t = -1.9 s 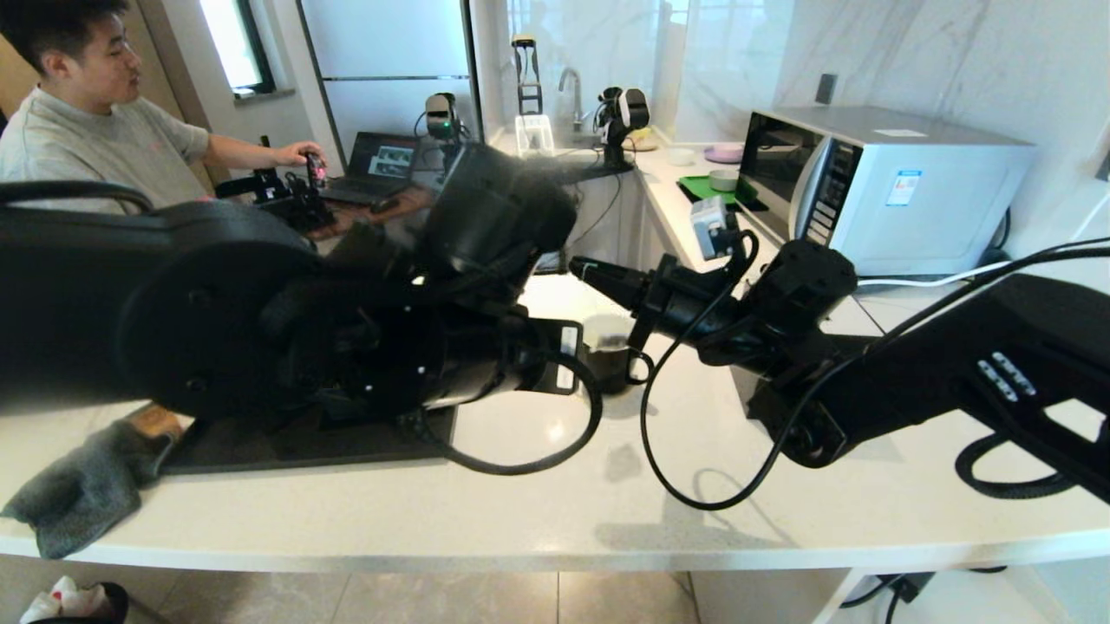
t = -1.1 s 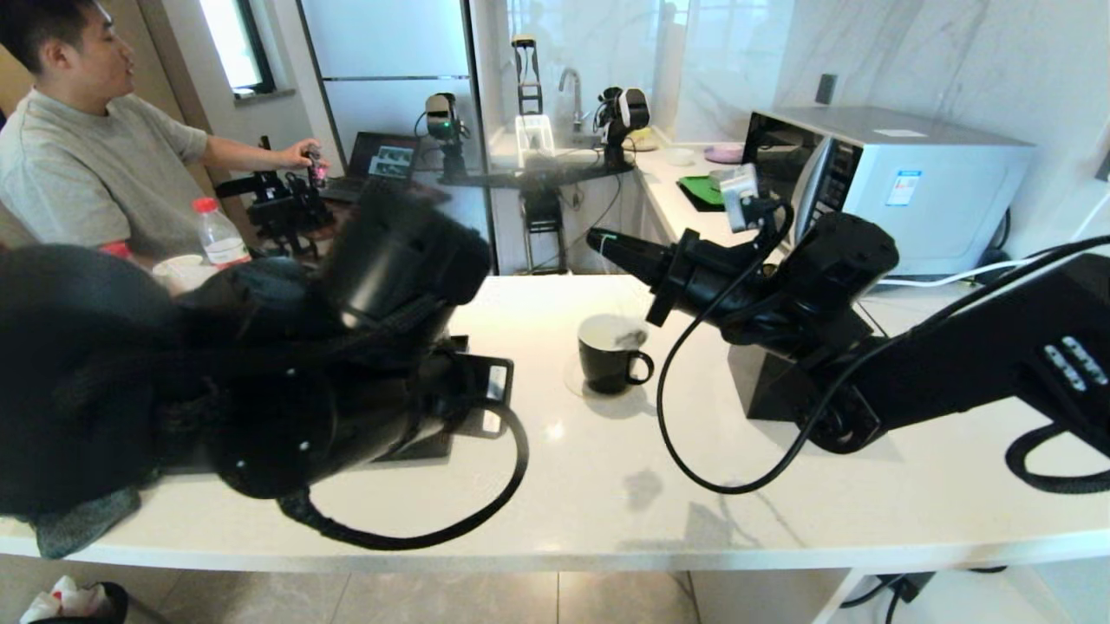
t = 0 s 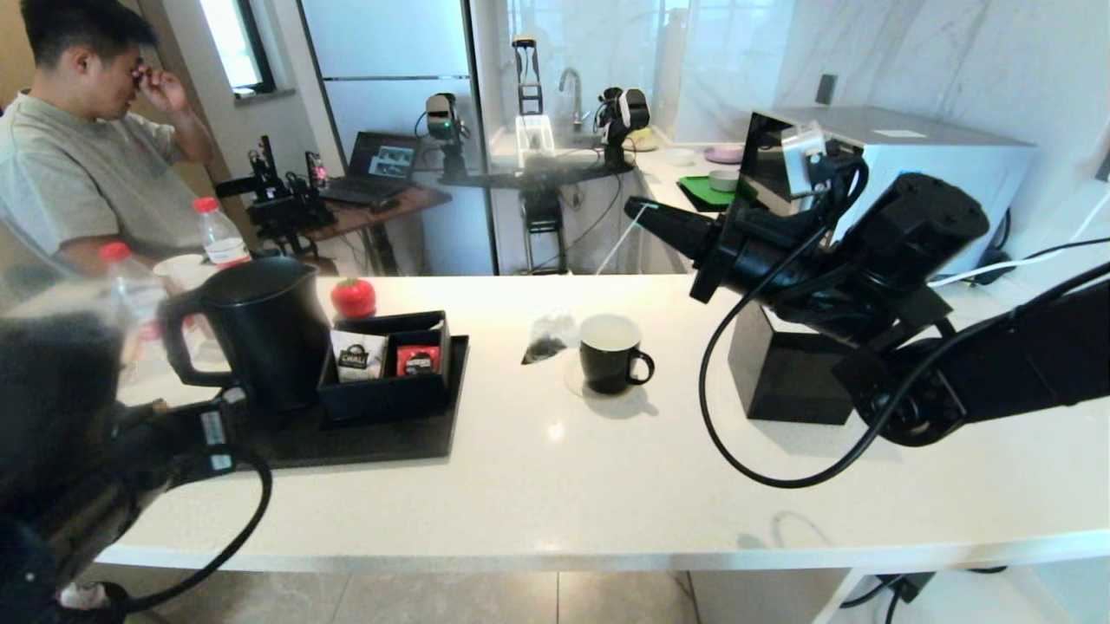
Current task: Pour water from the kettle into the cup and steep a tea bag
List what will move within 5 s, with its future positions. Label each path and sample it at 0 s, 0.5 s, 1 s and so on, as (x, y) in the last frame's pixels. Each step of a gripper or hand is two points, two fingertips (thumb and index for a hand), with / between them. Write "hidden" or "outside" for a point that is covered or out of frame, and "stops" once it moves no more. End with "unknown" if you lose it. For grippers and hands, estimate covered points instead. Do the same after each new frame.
tea bag: (548, 341) (644, 308) (564, 342) (591, 353) (668, 343) (694, 327) (600, 344) (668, 318) (626, 332) (574, 343) (641, 329)
hand on the left: (144, 87)/(135, 71) (141, 86)/(131, 70) (149, 118)/(144, 109) (166, 191)/(175, 196) (173, 214)/(188, 225) (178, 211)/(193, 223) (182, 208)/(196, 220) (184, 210)/(196, 222) (184, 208)/(197, 220) (187, 209)/(198, 222) outside
robot's left gripper: (190, 413)/(193, 413) (22, 586)/(26, 585) outside outside outside outside outside outside outside outside outside
robot's right gripper: (629, 197)/(630, 196) (631, 195)/(632, 195) (640, 203)/(640, 202) (651, 213)/(652, 213) (651, 215)/(652, 214) (649, 217)/(650, 217) (644, 218)/(645, 218) (630, 215)/(630, 215) (618, 215)/(619, 214) (612, 232)/(613, 231) (609, 232)/(610, 231)

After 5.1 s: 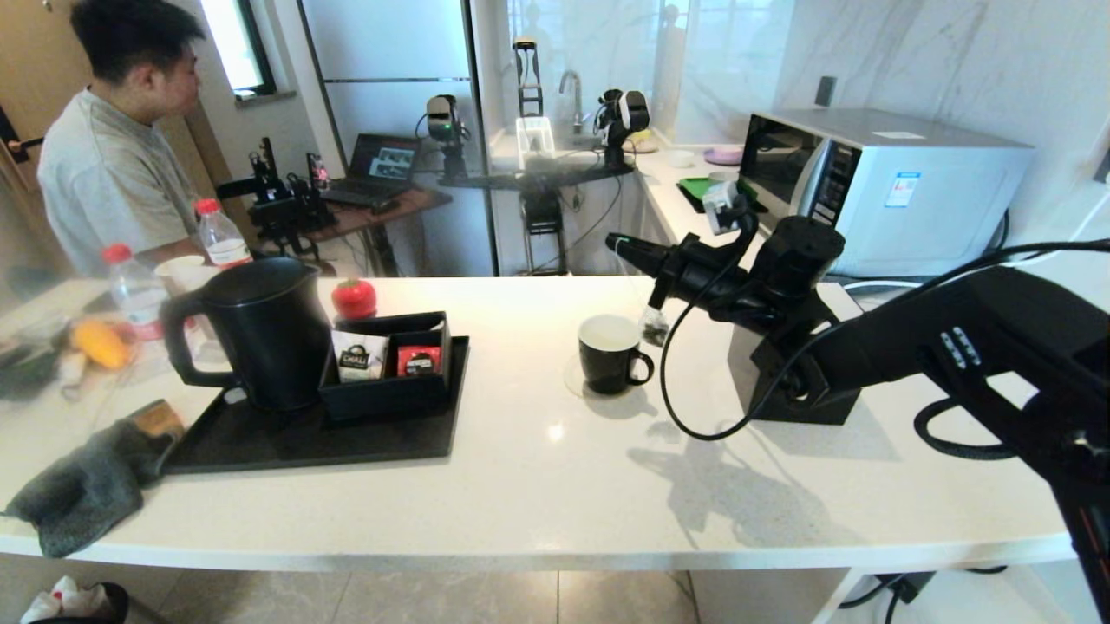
tea bag: (654, 326) (601, 328) (612, 312) (612, 326) (609, 329) (612, 345) hidden (624, 302) (617, 318) (621, 328) (619, 338)
hand on the left: outside (170, 58)/(161, 33) (166, 69)/(156, 42) (172, 69)/(167, 45) (181, 70)/(183, 49) (175, 69)/(173, 45) (195, 95)/(200, 80) (223, 178)/(235, 179) outside (217, 187)/(231, 189) (217, 186)/(231, 189)
robot's right gripper: (610, 231)/(611, 231) (620, 230)/(620, 229) (615, 216)/(616, 215) (615, 222)/(616, 222) (614, 231)/(615, 231) (615, 273)/(616, 272) (616, 277)/(617, 276) (621, 197)/(622, 197) (621, 205)/(622, 205) (625, 229)/(626, 229) (633, 239)/(634, 239)

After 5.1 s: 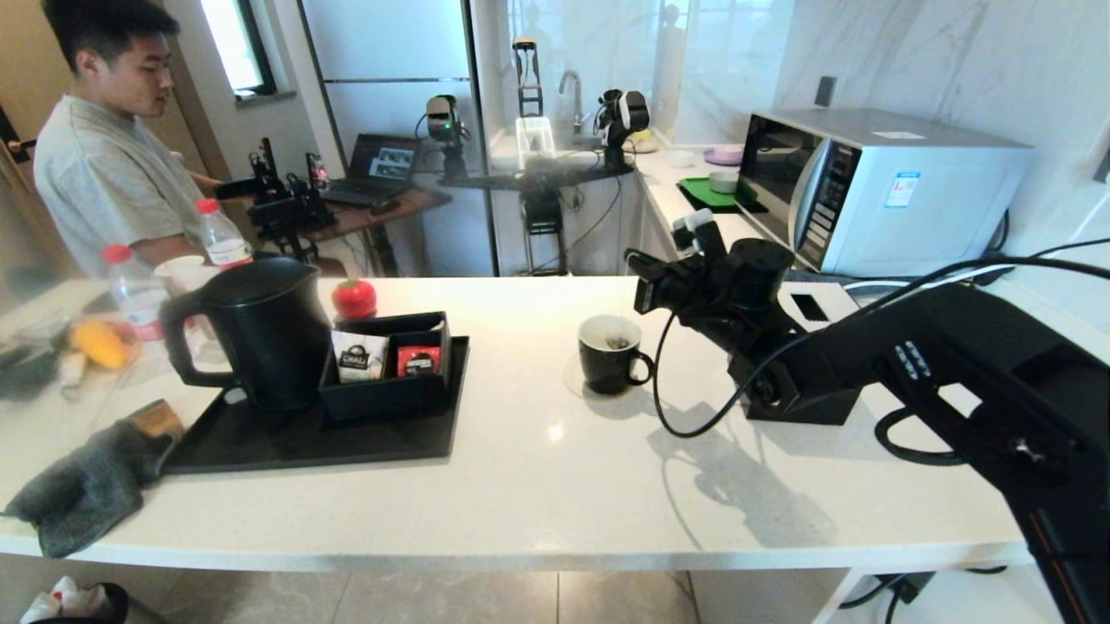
tea bag: (617, 341) (617, 353) (618, 338) (629, 305) (627, 304) (620, 317) hidden hidden (628, 321) (633, 326) (663, 309)
hand on the right: (330, 260)/(343, 270) (304, 192)/(317, 199) (314, 163)/(331, 169) (316, 163)/(330, 169) (318, 158)/(331, 168) (316, 157)/(331, 172) (310, 144)/(326, 160) (318, 120)/(333, 135) (342, 100)/(356, 112) (362, 99)/(374, 110) (370, 100)/(383, 110)
robot's right gripper: (631, 248)/(632, 248) (630, 269)/(632, 269) (633, 248)/(635, 248) (641, 205)/(642, 204) (640, 203)/(642, 203) (630, 218)/(632, 218) (620, 265)/(621, 264) (620, 264)/(621, 263) (640, 218)/(641, 218) (652, 232)/(653, 232) (653, 231)/(654, 230)

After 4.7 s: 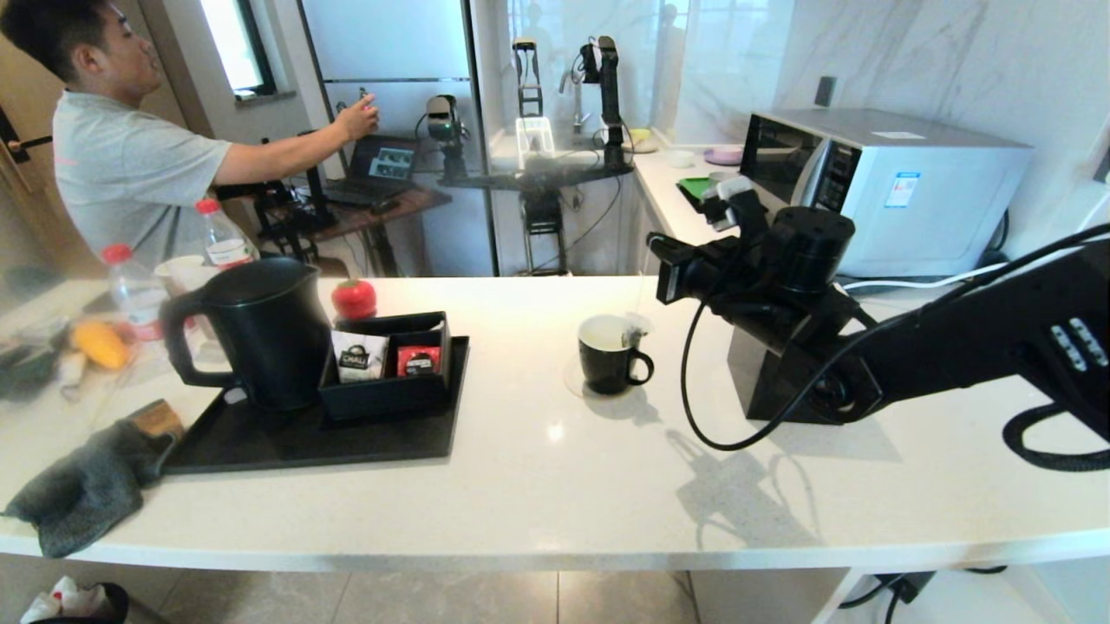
tea bag: (633, 331) (678, 298) (722, 265) (765, 241) (799, 249) (814, 273) (815, 299) (813, 308) stops
hand on the right: (366, 99)/(378, 109) (372, 101)/(385, 110) (378, 104)/(392, 112) (383, 105)/(397, 113) (382, 104)/(396, 113) (369, 100)/(385, 107) (366, 109)/(383, 117) (367, 112)/(382, 122) (379, 116)/(393, 125) (399, 126)/(413, 128) (405, 137)/(419, 138)
robot's right gripper: (652, 235)/(654, 235) (653, 226)/(655, 226) (698, 178)/(699, 178) (789, 129)/(790, 129) (831, 140)/(833, 140) (853, 170)/(854, 169) (854, 192)/(856, 192) (843, 231)/(845, 230) (828, 258)/(829, 258) (824, 256)/(825, 256) (816, 251)/(855, 245)

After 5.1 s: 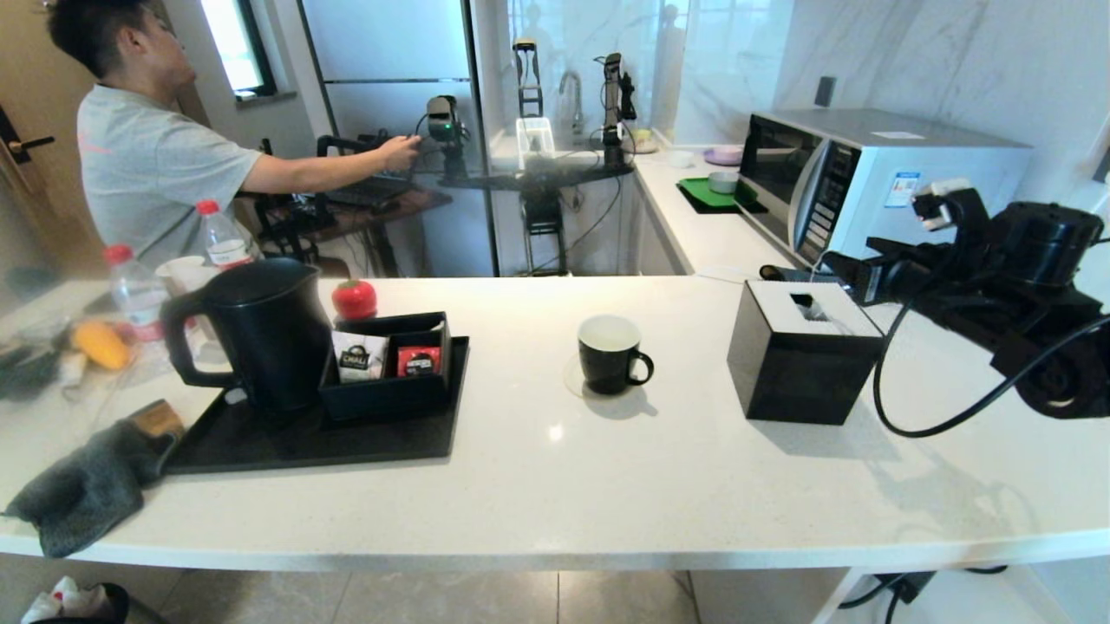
hand on the right: (406, 139)/(420, 140) (409, 137)/(423, 139) (409, 135)/(423, 137) (408, 136)/(422, 138) (387, 123)/(404, 130) (361, 120)/(380, 130) (356, 118)/(375, 127) stops
robot's right gripper: (824, 251)/(872, 243) (857, 261)/(923, 248) (878, 296)/(952, 281) (878, 338)/(953, 323) (884, 369)/(960, 356) (915, 369)/(996, 360) (948, 311)/(992, 305) (942, 194)/(943, 194) (850, 230)/(851, 229) (814, 249)/(815, 249) (793, 243)/(794, 244)

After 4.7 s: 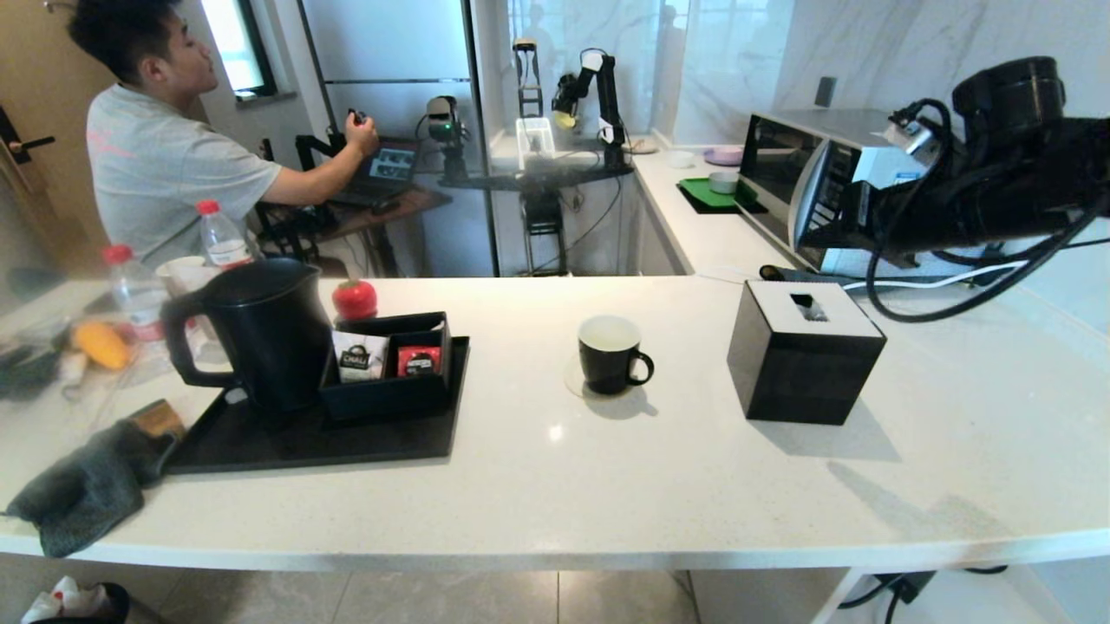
hand on the right: (352, 116)/(373, 121) (353, 116)/(374, 121) (353, 116)/(374, 121) (356, 118)/(376, 123) (363, 122)/(381, 129) (374, 134)/(390, 146) (384, 150)/(396, 162) (383, 146)/(397, 159) (382, 139)/(397, 152) (380, 131)/(397, 145) (378, 123)/(397, 139)
robot's right gripper: (803, 242)/(805, 242) (795, 247)/(796, 249) (802, 275)/(803, 276) (807, 292)/(808, 294) (811, 309)/(812, 310) (811, 287)/(812, 288) (845, 219)/(847, 220) (938, 162)/(940, 162) (1106, 237)/(1108, 237) outside outside

